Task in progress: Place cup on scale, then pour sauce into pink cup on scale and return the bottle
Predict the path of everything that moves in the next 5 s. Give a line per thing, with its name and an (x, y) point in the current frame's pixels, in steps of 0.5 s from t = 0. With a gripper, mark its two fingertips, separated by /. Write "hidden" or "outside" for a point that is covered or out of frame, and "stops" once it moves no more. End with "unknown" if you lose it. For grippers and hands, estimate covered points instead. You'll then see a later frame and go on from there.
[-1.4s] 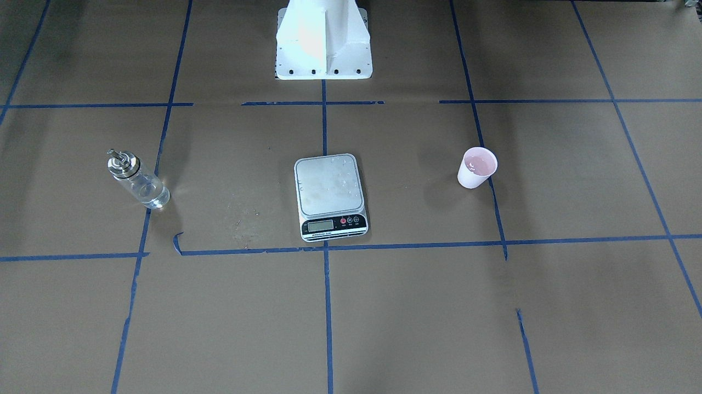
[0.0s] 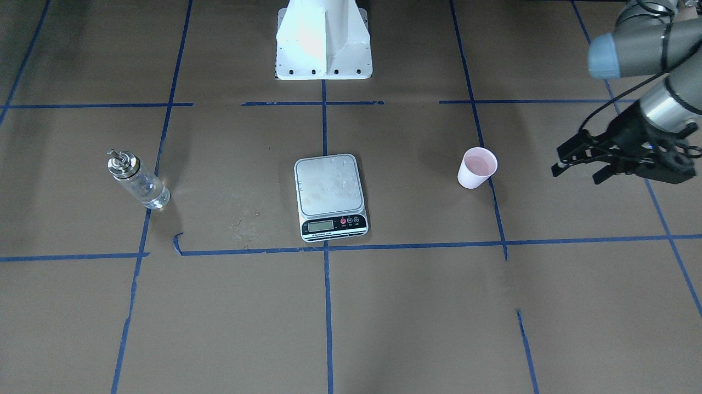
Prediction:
pink cup: (476, 167) (476, 167) (476, 167) (474, 166) (472, 164) (470, 161) (418, 162) (356, 164) (335, 170) (329, 176) (328, 177)
robot's left gripper: (592, 182)/(554, 174) (521, 166)/(486, 168) (513, 160)/(479, 164) (507, 157)/(473, 161) (492, 161)/(477, 163) (482, 159)/(481, 159) (442, 156)/(441, 156) (366, 156)/(365, 156) (343, 163)/(341, 164) (340, 168)/(335, 170) (359, 137)/(329, 144)

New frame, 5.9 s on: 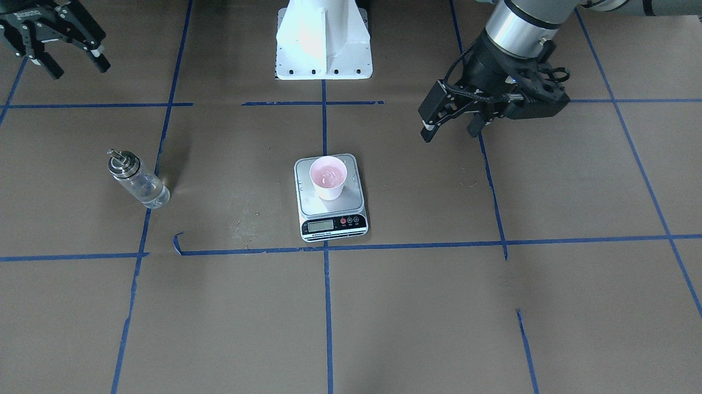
clear glass bottle with metal spout: (139, 181) (139, 181) (139, 181) (139, 181) (139, 181) (139, 180) (139, 180) (140, 179) (144, 178) (147, 176) (184, 173)
robot's left gripper: (468, 136)/(426, 139) (538, 155)/(492, 155) (618, 170)/(567, 165) (636, 175)/(583, 169) (635, 176)/(583, 171) (634, 177)/(582, 171) (632, 176)/(580, 171) (631, 176)/(580, 171) (631, 176)/(579, 171) (631, 176)/(579, 171) (641, 180)/(588, 174)
robot's right gripper: (107, 70)/(64, 76) (137, 93)/(94, 98) (152, 142)/(110, 144) (156, 165)/(112, 164) (163, 178)/(120, 177) (171, 186)/(130, 185) (170, 188)/(128, 187) (165, 191)/(122, 189) (156, 197)/(126, 196) (165, 194)/(133, 194) (208, 190)/(173, 195)

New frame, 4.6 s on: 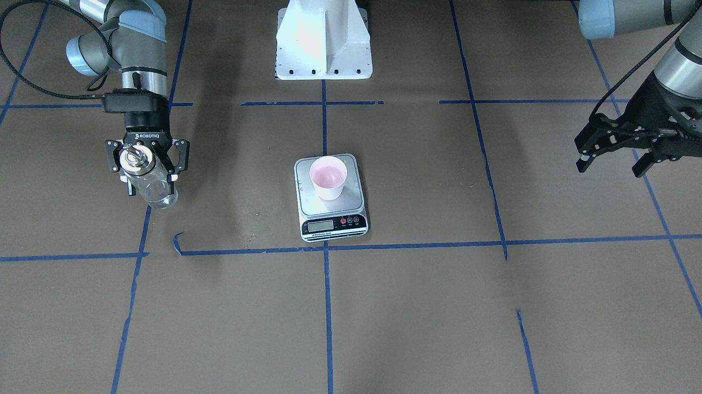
clear glass bottle with metal spout: (148, 176) (187, 173) (191, 173) (202, 171) (216, 169) (231, 172) (246, 177) (247, 177) (248, 177) (249, 176) (255, 172)
robot's left gripper: (632, 176)/(580, 171) (645, 181)/(592, 176) (656, 185)/(603, 180) outside/(646, 189) outside/(675, 189) outside/(678, 189) outside/(680, 194) stops
robot's right gripper: (170, 194)/(136, 195) (214, 189)/(179, 195) (212, 194)/(176, 196) (228, 186)/(202, 180) (227, 184)/(214, 175) (229, 191)/(224, 181) (242, 197)/(243, 187) (237, 191)/(249, 181) (239, 189)/(251, 178) (245, 195)/(244, 183) (258, 193)/(245, 183)

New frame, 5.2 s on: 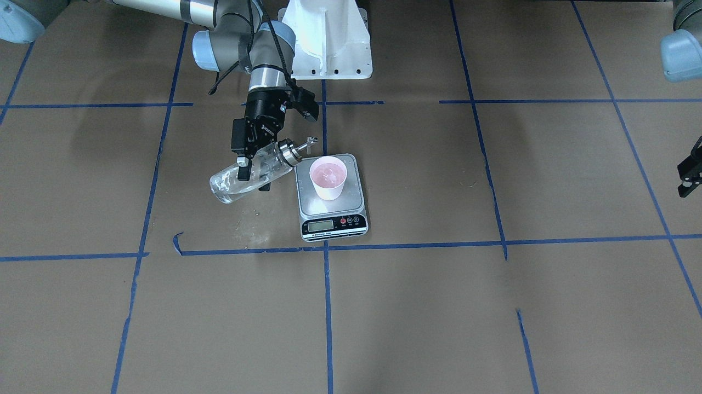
clear glass bottle with metal spout: (258, 171) (211, 176) (164, 182) (128, 186) (115, 187) (123, 187) (130, 185) (133, 184) stops
robot's right gripper: (263, 189)/(245, 180) (255, 189)/(225, 189) (203, 203)/(170, 206) (142, 202)/(111, 203) (135, 203)/(104, 204) (144, 204)/(114, 204) (149, 201)/(120, 202) (153, 199)/(124, 201) (155, 199)/(122, 200) (164, 188)/(122, 191) (159, 156)/(118, 159)

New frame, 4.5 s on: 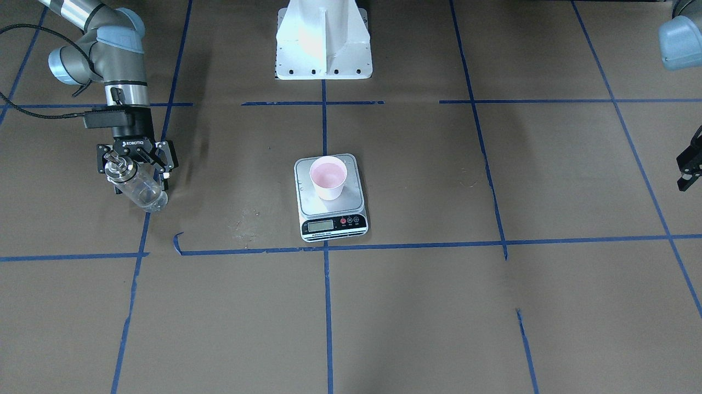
robot's left gripper: outside/(681, 190) outside/(681, 189) outside/(681, 189) outside/(681, 188) outside/(684, 182) outside outside outside outside stops
robot's right gripper: (164, 190)/(122, 193) (159, 159)/(118, 163) (139, 124)/(94, 127) (74, 105)/(27, 116) outside outside outside outside stops

